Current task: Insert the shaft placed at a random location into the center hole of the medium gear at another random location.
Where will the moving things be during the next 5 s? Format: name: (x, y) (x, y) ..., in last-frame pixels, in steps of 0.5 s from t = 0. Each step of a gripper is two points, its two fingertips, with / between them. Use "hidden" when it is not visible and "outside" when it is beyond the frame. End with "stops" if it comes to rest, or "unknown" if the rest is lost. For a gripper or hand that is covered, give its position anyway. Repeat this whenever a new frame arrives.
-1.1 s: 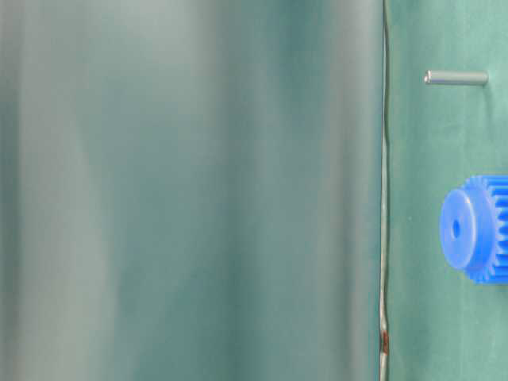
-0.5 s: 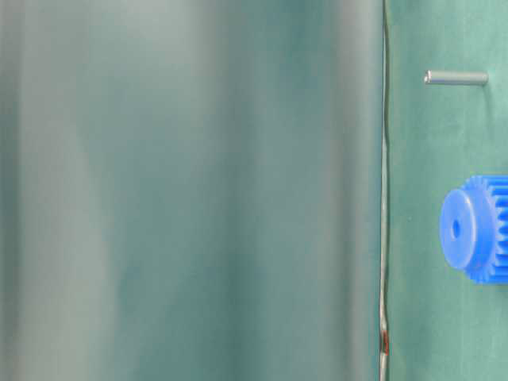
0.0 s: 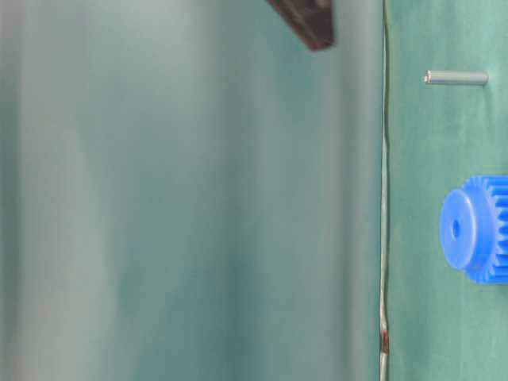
silver metal shaft: (456, 78) (456, 78) (456, 78) (456, 78) (425, 77) (384, 75) (355, 90) (373, 172) (384, 215) (396, 230) (425, 230)
black robot gripper: (327, 47)/(314, 49) (375, 67)/(361, 66) (423, 86)/(408, 82) (430, 89)/(421, 87) (397, 88)/(391, 86) (357, 87)/(352, 85) (328, 102)/(323, 100) (344, 185)/(339, 180) (353, 228)/(349, 223) (365, 244)/(360, 238) (395, 249)/(389, 243)

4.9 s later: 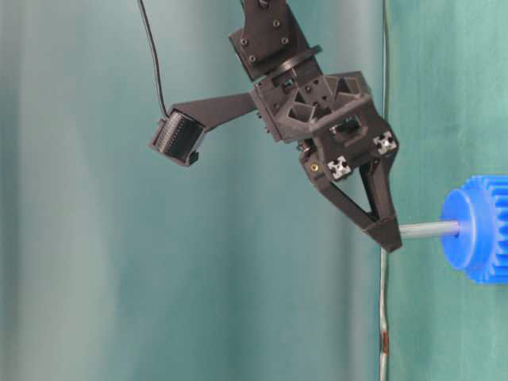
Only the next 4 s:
silver metal shaft: (425, 230) (425, 232) (409, 232) (413, 232) (448, 230) (473, 229) (482, 228) hidden hidden
black robot gripper: (395, 248)/(389, 242) (395, 252)/(390, 246) (378, 249)/(373, 243) (382, 247)/(376, 241) (416, 247)/(410, 240) (442, 245)/(435, 239) (450, 246)/(443, 240) (462, 254)/(440, 238) (468, 258)/(439, 237)

